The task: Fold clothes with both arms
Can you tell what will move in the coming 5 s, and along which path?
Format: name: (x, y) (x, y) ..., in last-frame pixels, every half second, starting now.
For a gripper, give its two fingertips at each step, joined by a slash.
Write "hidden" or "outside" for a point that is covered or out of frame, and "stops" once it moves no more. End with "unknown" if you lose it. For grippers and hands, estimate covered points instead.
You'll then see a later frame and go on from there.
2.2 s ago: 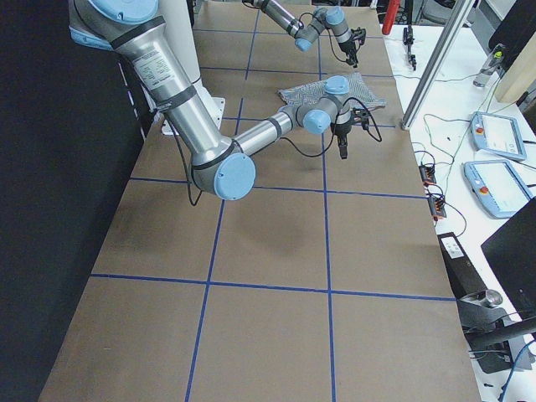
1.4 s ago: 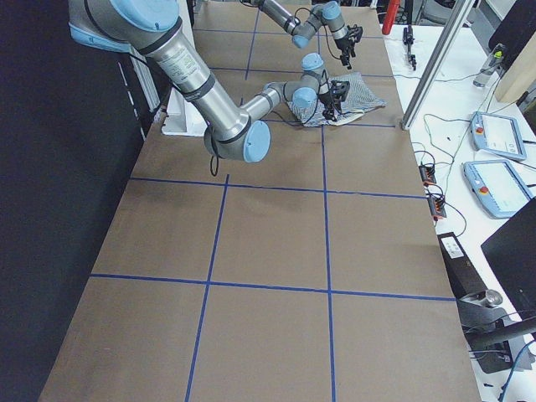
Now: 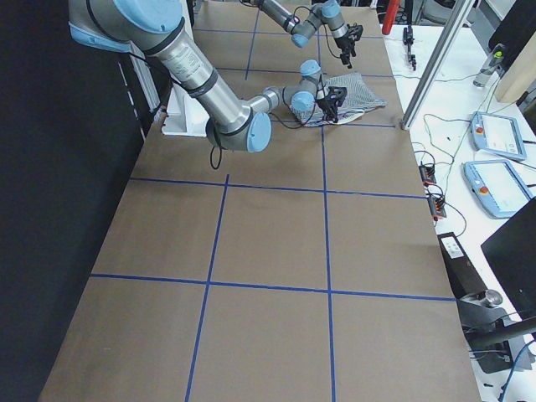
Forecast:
striped shirt: (335, 100) (330, 106) (326, 112) (320, 117) (313, 122) stops
robot's right gripper: (336, 122)/(336, 123) (331, 122)/(331, 123) (310, 133)/(310, 134) (300, 143)/(299, 144) (295, 144)/(294, 149) (286, 126)/(282, 141) (274, 119)/(275, 129) (266, 121)/(271, 128) (261, 126)/(267, 130) (267, 127)/(268, 128) (268, 126)/(270, 128)

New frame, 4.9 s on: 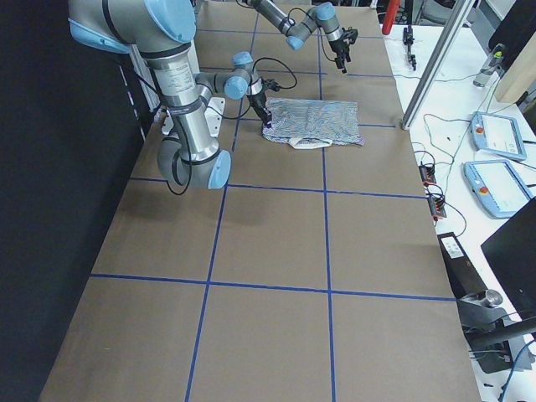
robot's right gripper: (268, 127)/(269, 128) (268, 126)/(271, 128) (269, 125)/(271, 127) (270, 125)/(271, 126) (271, 129)/(271, 129) (261, 139)/(261, 139) (257, 138)/(259, 141) (272, 128)/(277, 137) (274, 135)/(280, 144) (273, 138)/(279, 147) (279, 149)/(286, 157)

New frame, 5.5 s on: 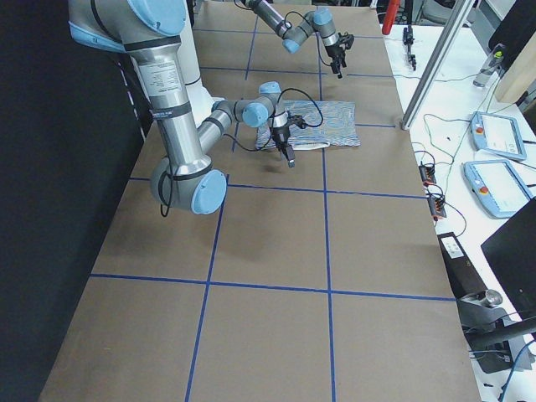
robot's left gripper: (344, 69)/(340, 79) (344, 69)/(340, 79) (344, 70)/(340, 80) (344, 70)/(340, 80) (344, 70)/(340, 80) (344, 70)/(340, 80) (344, 69)/(340, 78) (332, 72)/(329, 79) (302, 79)/(299, 83) (277, 88)/(277, 91) (265, 98)/(266, 100)
robot's right gripper: (285, 159)/(292, 166) (299, 136)/(305, 144) (304, 132)/(310, 140) (304, 139)/(310, 148) (311, 154)/(318, 162) (315, 161)/(324, 170) (319, 137)/(325, 148) (316, 119)/(318, 134) (297, 121)/(295, 139) (278, 123)/(273, 141) (276, 123)/(270, 139)

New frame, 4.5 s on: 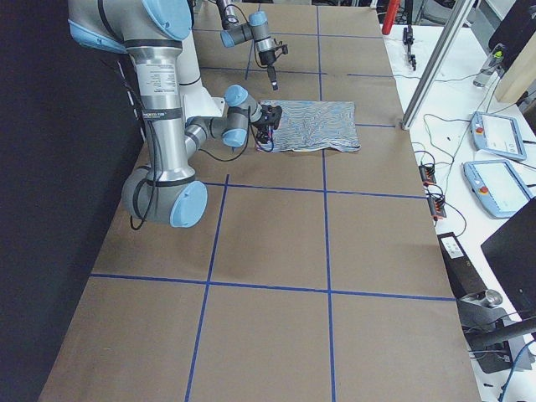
robot's left gripper: (276, 88)/(276, 91) (265, 98)/(266, 101) (261, 102)/(261, 104) stops
robot's right gripper: (277, 123)/(272, 141) (276, 123)/(270, 139) (277, 122)/(271, 140) (276, 122)/(270, 140) (276, 122)/(270, 140) (276, 122)/(270, 140) (275, 122)/(269, 140) (271, 124)/(265, 138) (268, 126)/(261, 136) (269, 128)/(261, 137) (273, 129)/(266, 138)

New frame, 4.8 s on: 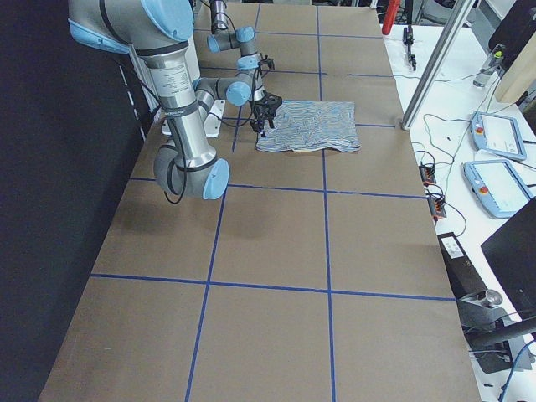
robot's right gripper: (272, 129)/(264, 137) (275, 129)/(267, 137) (274, 131)/(267, 139) (270, 133)/(263, 140) (270, 134)/(263, 141) (270, 136)/(264, 143) stops

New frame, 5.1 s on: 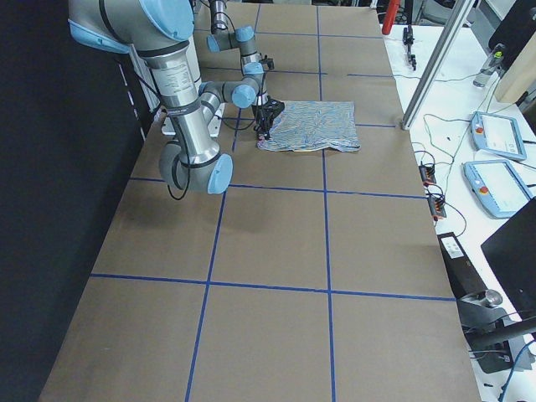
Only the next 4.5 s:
striped shirt: (307, 126) (307, 124) (299, 121) (287, 119) (290, 120) (296, 121) stops
robot's left gripper: (261, 104)/(261, 104) (261, 100)/(261, 100) (252, 76)/(252, 76) (251, 67)/(251, 67) (276, 69)/(276, 69) (297, 75)/(297, 75) (314, 87)/(314, 88) (316, 94)/(316, 94) (316, 84)/(315, 90) (315, 75)/(313, 84)
robot's right gripper: (268, 139)/(268, 139) (269, 133)/(269, 133) (256, 113)/(256, 114) (252, 107)/(251, 108) (277, 108)/(276, 109) (304, 117)/(303, 118) (315, 128)/(315, 128) (317, 131)/(316, 131) (320, 115)/(315, 124) (309, 114)/(306, 126)

